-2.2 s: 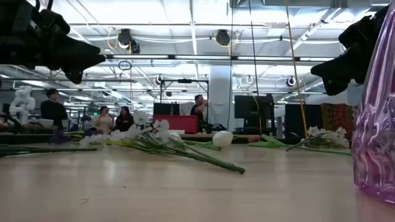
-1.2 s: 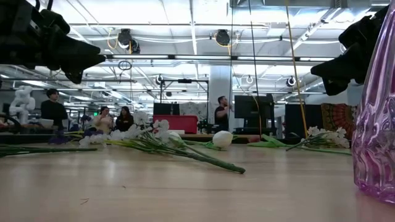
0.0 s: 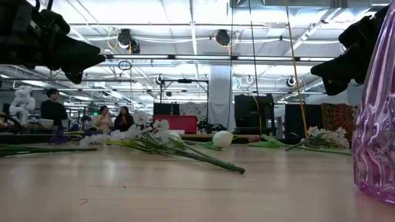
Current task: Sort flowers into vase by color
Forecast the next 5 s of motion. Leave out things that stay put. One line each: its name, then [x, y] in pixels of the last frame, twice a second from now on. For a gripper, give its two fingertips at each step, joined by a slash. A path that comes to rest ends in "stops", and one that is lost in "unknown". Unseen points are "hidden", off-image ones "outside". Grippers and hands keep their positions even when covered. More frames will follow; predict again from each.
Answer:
white blossom sprig: [157, 143] [157, 143] [157, 143] [157, 143] [157, 143] [157, 143] [157, 143] [157, 136] [155, 103] [153, 69] [145, 36]
white tulip: [190, 147] [190, 147] [190, 147] [190, 147] [190, 147] [190, 147] [190, 147] [192, 148] [202, 148] [211, 149] [219, 150]
robot's left gripper: [104, 61]/[99, 53] [104, 61]/[99, 53] [105, 60]/[100, 52] [104, 53]/[99, 46] [126, 35]/[127, 31] [138, 46]/[146, 40] [132, 94]/[146, 91] [144, 138]/[160, 135] [149, 158]/[165, 156] [141, 119]/[142, 119] [147, 34]/[147, 34]

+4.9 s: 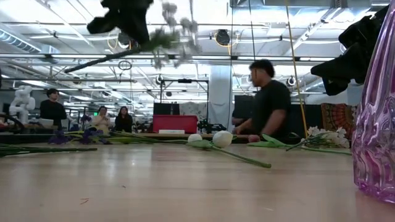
white blossom sprig: [151, 42] [118, 11] hidden hidden hidden hidden hidden hidden hidden hidden hidden
robot's left gripper: [148, 46]/[148, 46] outside outside outside outside outside outside outside outside [60, 14]/outside [89, 61]/[89, 60]

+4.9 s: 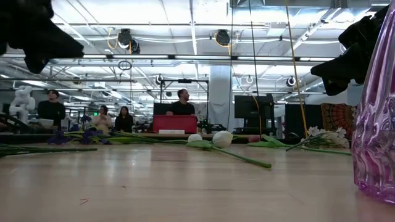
pink tulip: [288, 145] [288, 145] [288, 145] [288, 145] [288, 145] [288, 145] [270, 109] [253, 72] hidden hidden hidden
robot's left gripper: [85, 55]/[84, 49] [92, 97]/[92, 97] [81, 131]/[81, 131] [110, 118]/[110, 118] [105, 120]/[105, 120] [101, 120]/[101, 120] [97, 119]/[97, 119] stops
robot's right gripper: [311, 72]/[311, 72] [311, 71]/[311, 71] [302, 57]/[302, 57] [281, 74]/[281, 74] [272, 114]/[275, 114] [261, 146]/[271, 144] [262, 141]/[262, 141] [237, 56]/[237, 56] outside outside outside

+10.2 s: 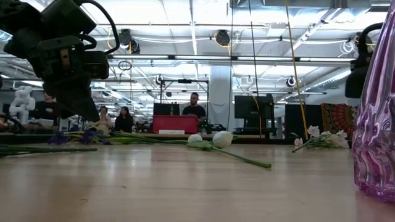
robot's left gripper: [97, 120]/[97, 119] [96, 120]/[96, 119] [95, 120]/[95, 119] [95, 120]/[95, 119] [95, 120]/[95, 119] [95, 120]/[95, 119] [95, 120]/[95, 119] [95, 120]/[95, 119] [95, 119]/[95, 119] [102, 120]/[102, 119] [115, 117]/[116, 116]

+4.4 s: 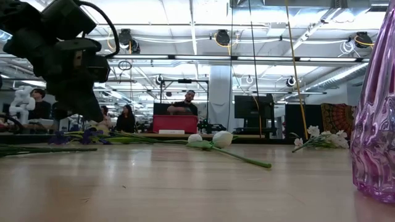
purple iris sprig: [96, 138] [96, 138] [96, 138] [96, 138] [96, 138] [96, 138] [96, 138] [96, 138] [96, 138] [102, 138] [111, 138]
robot's left gripper: [101, 120]/[101, 119] [112, 118]/[113, 117] [120, 116]/[132, 105] [123, 109]/[136, 93] [141, 98]/[156, 84] [144, 128]/[155, 116] [136, 137]/[148, 128] [124, 148]/[137, 142] [123, 149]/[136, 142] [123, 149]/[137, 142] [124, 149]/[134, 147]
robot's right gripper: outside outside outside [367, 96]/[368, 96] [363, 96]/[363, 96] [361, 96]/[361, 97] [360, 96]/[360, 96] [353, 94]/[353, 94] stops

